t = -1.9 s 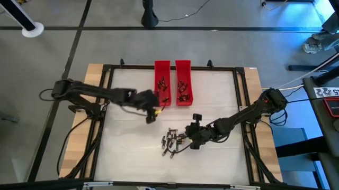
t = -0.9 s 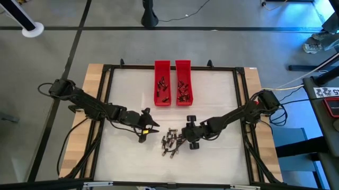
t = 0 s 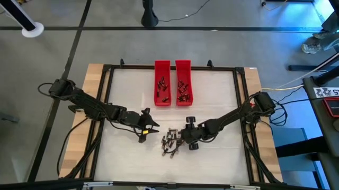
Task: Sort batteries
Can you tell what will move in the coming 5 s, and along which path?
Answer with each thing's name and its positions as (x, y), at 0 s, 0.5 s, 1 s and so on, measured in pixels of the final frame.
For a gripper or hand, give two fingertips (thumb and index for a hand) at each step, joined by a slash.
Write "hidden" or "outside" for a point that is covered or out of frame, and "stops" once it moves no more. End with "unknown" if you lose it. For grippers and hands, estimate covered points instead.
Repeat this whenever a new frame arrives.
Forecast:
black and copper battery: (181, 135) (179, 130) (175, 116) (169, 101) (162, 86) (161, 88) (161, 93) stops
robot's left gripper: (160, 127)/(159, 131) (159, 128)/(159, 133) (159, 128)/(158, 133) (159, 128)/(158, 133) (159, 127)/(159, 132) (158, 127)/(158, 132) (156, 128)/(156, 132) (169, 131)/(169, 135) (172, 126)/(173, 130) stops
robot's right gripper: (184, 135)/(184, 130) (183, 129)/(183, 128) (182, 119)/(182, 118) (171, 91)/(171, 90) (163, 83)/(164, 82) (162, 85)/(164, 79) (171, 99)/(173, 92) (183, 122)/(185, 115) (194, 117)/(198, 110) stops

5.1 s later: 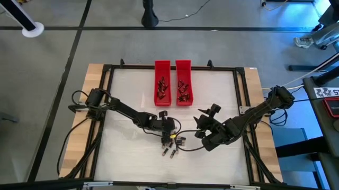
robot's left gripper: (172, 127)/(172, 128) (175, 115)/(175, 116) (181, 90)/(181, 90) (181, 83)/(181, 84) (182, 82)/(183, 84) (178, 99)/(179, 103) (164, 130)/(162, 133) (164, 140)/(162, 143) (166, 141)/(164, 146) (166, 137)/(162, 146) (165, 136)/(161, 145)

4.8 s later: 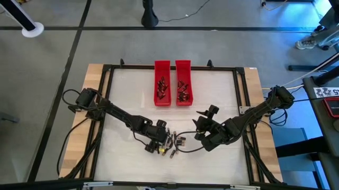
robot's left gripper: (165, 136)/(161, 145) (165, 137)/(161, 145) (164, 136)/(161, 143) (163, 135)/(161, 141) (175, 114)/(175, 120) (182, 82)/(183, 88) (184, 79)/(186, 84) (184, 79)/(186, 85) (176, 95)/(176, 103) (167, 122)/(165, 130) (166, 125)/(168, 133)

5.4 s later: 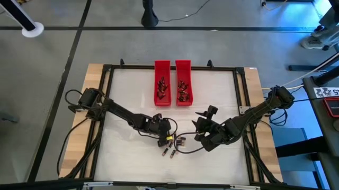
black and copper battery: hidden hidden hidden hidden (161, 136) (158, 135) (155, 135) (151, 134) (147, 133) (143, 133) hidden
robot's left gripper: (168, 127)/(170, 136) (168, 128)/(170, 136) (167, 129)/(168, 134) (170, 125)/(171, 131) (180, 100)/(181, 106) (183, 79)/(185, 84) (184, 77)/(187, 83) (179, 77)/(181, 85) (162, 91)/(162, 100) (145, 115)/(146, 123) (135, 129)/(139, 135)
robot's right gripper: (192, 121)/(196, 113) (192, 121)/(196, 113) (192, 121)/(196, 113) (192, 121)/(196, 113) (192, 121)/(196, 113) (192, 121)/(196, 113) (192, 121)/(195, 113) (192, 122)/(195, 115) (190, 129)/(192, 121) (180, 134)/(182, 126) (177, 130)/(179, 123)

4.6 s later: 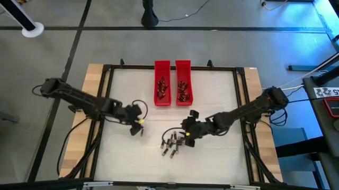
robot's left gripper: (140, 120)/(143, 127) (135, 131)/(139, 137) (132, 130)/(136, 135) (151, 132)/(152, 139) (151, 127)/(152, 134) stops
robot's right gripper: (180, 132)/(181, 124) (177, 130)/(179, 123) (178, 130)/(179, 122) (177, 128)/(179, 120) (177, 126)/(178, 118) (183, 129)/(184, 121) (188, 132)/(189, 120) (190, 132)/(191, 123) (193, 133)/(192, 123) (192, 134)/(191, 124) (192, 131)/(192, 124)

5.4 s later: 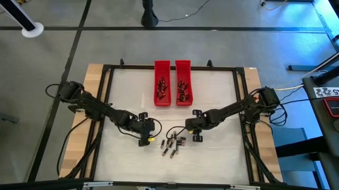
black and copper battery: hidden hidden (182, 108) (182, 96) (182, 83) (182, 84) (182, 86) (182, 88) (182, 91) stops
hand on the left: outside outside outside outside outside (23, 73)/(23, 65) (44, 51)/(39, 42) (46, 42)/(45, 35) (49, 33)/(51, 27) outside outside
hand on the right: outside outside outside outside (41, 164)/(42, 169) (50, 148)/(48, 153) outside outside (57, 67)/(55, 72) (64, 50)/(61, 55) (70, 32)/(68, 37)
robot's right gripper: (192, 127)/(192, 127) (189, 124)/(189, 124) (184, 114)/(184, 114) (181, 93)/(181, 93) (182, 83)/(182, 82) (182, 83)/(182, 83) (182, 84)/(182, 83) (182, 83)/(184, 80) (180, 95)/(183, 88) (185, 132)/(185, 124) (183, 137)/(184, 129)

